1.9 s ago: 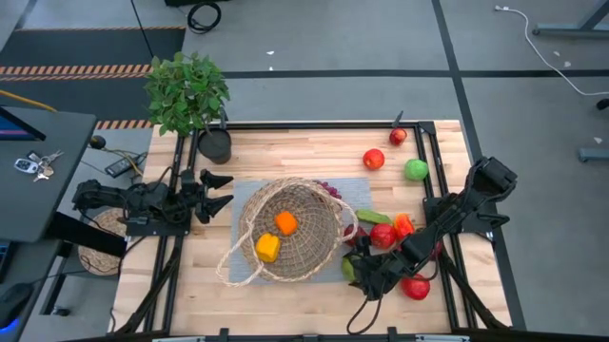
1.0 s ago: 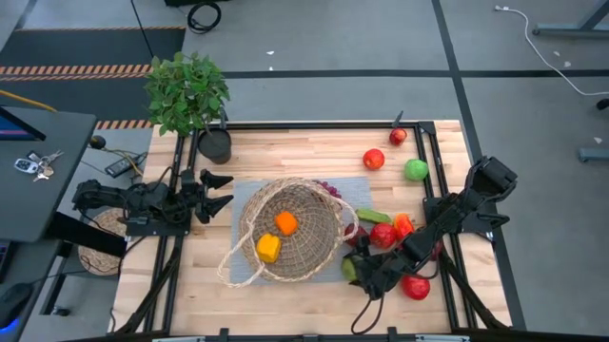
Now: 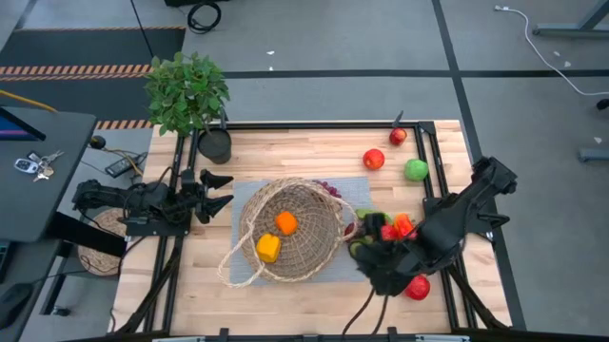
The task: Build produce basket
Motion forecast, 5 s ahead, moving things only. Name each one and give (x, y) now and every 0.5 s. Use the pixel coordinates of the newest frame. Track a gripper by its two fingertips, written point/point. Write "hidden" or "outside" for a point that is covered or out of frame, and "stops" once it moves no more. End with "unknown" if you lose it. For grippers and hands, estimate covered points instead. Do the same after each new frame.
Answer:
green pear: (362, 250) (354, 200) (336, 195) (318, 189) (305, 194) (296, 201) (291, 190) (290, 188) (293, 184) (294, 201) (295, 223)
robot's right gripper: (359, 267)/(355, 237) (340, 215)/(347, 180) (311, 190)/(323, 156) (298, 200)/(308, 165) (294, 214)/(297, 178) (291, 220)/(283, 191) (292, 207)/(276, 193) (294, 207)/(278, 194) (287, 201)/(282, 172) (275, 204)/(284, 180) (284, 239)/(289, 212)

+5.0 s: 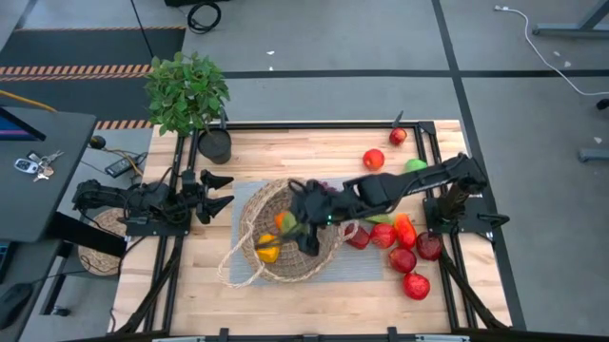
green pear: (295, 223) (289, 244) (288, 250) (281, 253) (274, 257) stops
red-yellow apple: (357, 237) (357, 237) (357, 237) (357, 237) (357, 237) (357, 237) (357, 237) (357, 237) (358, 233) (365, 212) (364, 190)
yellow bell pepper: (267, 247) (267, 247) (267, 247) (264, 242) (260, 238) stops
robot's right gripper: (284, 239)/(289, 212) (281, 263)/(280, 236) (282, 263)/(279, 235) (281, 241)/(280, 211) (330, 174)/(341, 143) (364, 192)/(377, 170) (352, 238)/(362, 216) (347, 249)/(356, 228) (352, 244)/(360, 226) (357, 229)/(362, 207) (361, 194)/(361, 167)

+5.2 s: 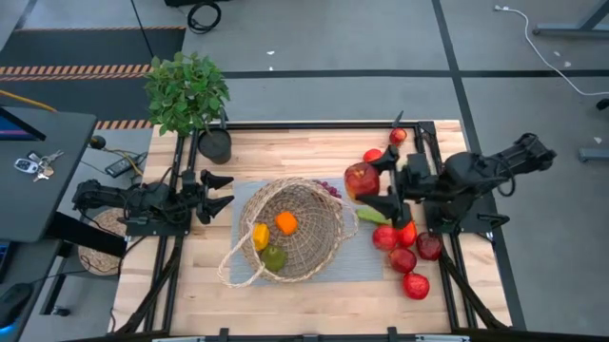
red-yellow apple: (362, 181) (335, 198) (308, 215) (286, 228) (285, 222) (287, 216) (287, 216) (283, 226) (281, 220) (280, 219) (284, 241)
robot's right gripper: (354, 199)/(351, 170) (318, 221)/(315, 190) (292, 234)/(291, 203) (284, 245)/(278, 217) (289, 228)/(273, 216) (290, 223)/(272, 215) (292, 218)/(273, 216) (286, 239)/(272, 216) (274, 236)/(276, 210) (273, 236)/(277, 210) (281, 259)/(280, 235)

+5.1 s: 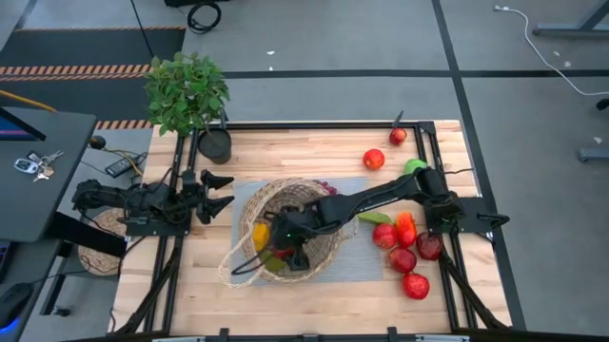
red-yellow apple: (285, 246) (300, 229) (309, 221) stops
green cucumber: (375, 218) (375, 218) (375, 218) (375, 218) (375, 218) (375, 218) (375, 218) (376, 218) (371, 211) (352, 182) (335, 164)
robot's right gripper: (283, 260)/(279, 237) (281, 252)/(278, 226) (292, 194)/(296, 164) (342, 155)/(356, 132) (363, 168)/(378, 152) (367, 213)/(377, 197) (365, 224)/(373, 206) (366, 225)/(371, 210) (363, 214)/(366, 206) (350, 173)/(355, 165) (325, 171)/(326, 161)

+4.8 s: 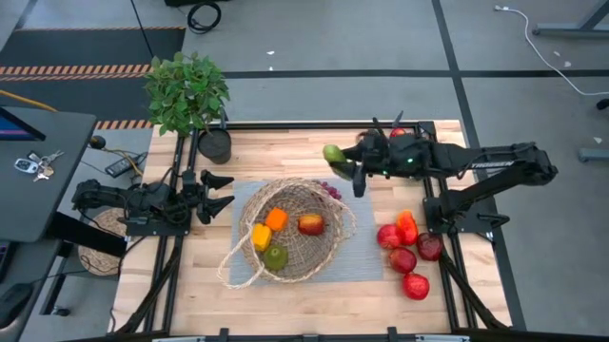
green cucumber: (338, 162) (330, 166) (313, 182) (289, 202) (279, 211) (283, 210) (287, 208) (285, 215) (281, 232) (286, 241) (293, 240)
robot's right gripper: (329, 165)/(332, 156) (323, 170)/(323, 159) (308, 188)/(309, 175) (280, 215)/(280, 202) (272, 220)/(272, 207) (277, 224)/(273, 213) (287, 215)/(279, 213) (281, 224)/(275, 217) (277, 240)/(274, 227) (280, 246)/(277, 233) (277, 228)/(276, 205)

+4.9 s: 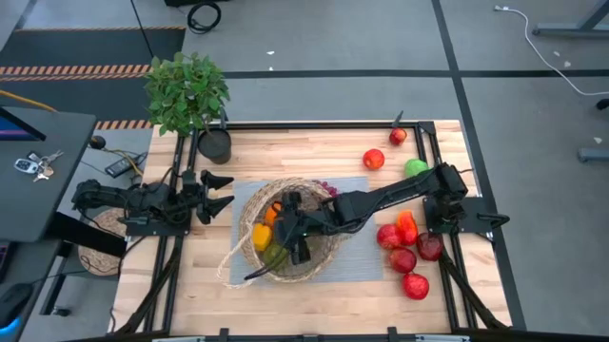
red tomato: (374, 159) (374, 159) (374, 159) (374, 159) (373, 158) (371, 157) (354, 144) (338, 142) (313, 173) (275, 214) (276, 229)
robot's right gripper: (276, 240)/(274, 218) (305, 175)/(311, 152) (349, 152)/(362, 138) (358, 160)/(374, 146) (362, 162)/(380, 151) (364, 167)/(379, 157) (343, 149)/(355, 140) (340, 157)/(339, 134) (305, 190)/(307, 164) (276, 230)/(275, 204) (279, 243)/(274, 218)

